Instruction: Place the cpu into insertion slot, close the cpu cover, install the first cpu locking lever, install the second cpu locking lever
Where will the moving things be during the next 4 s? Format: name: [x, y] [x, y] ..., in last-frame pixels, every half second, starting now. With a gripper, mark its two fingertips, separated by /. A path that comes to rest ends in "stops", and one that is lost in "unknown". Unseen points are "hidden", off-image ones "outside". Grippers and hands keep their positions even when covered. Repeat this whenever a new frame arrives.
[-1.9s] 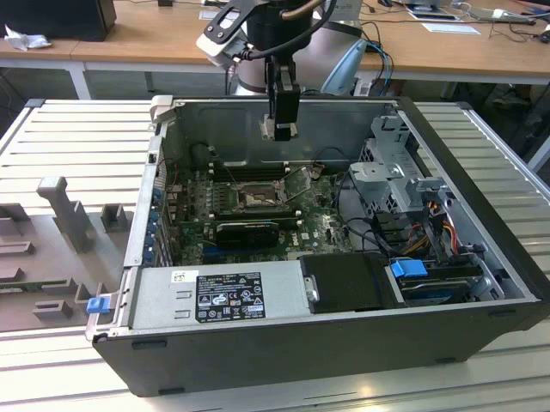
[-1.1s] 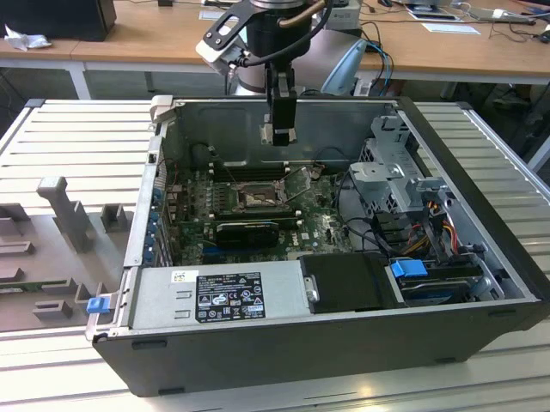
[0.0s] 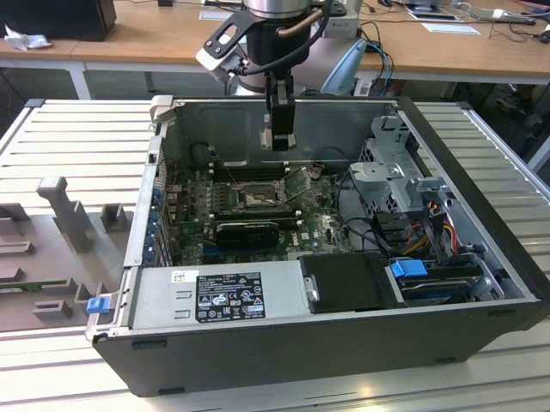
square silver CPU: [278, 140] [278, 142] [278, 143] [276, 146] [274, 152] [272, 158] [270, 163] [269, 171] [268, 179]
gripper: [279, 150]/[277, 132] [279, 152]/[277, 134] [279, 154]/[277, 136] [279, 157]/[276, 138] [275, 163]/[273, 145] [272, 167]/[270, 149] [272, 173]/[269, 156] [271, 181]/[268, 163] [269, 188]/[267, 170]

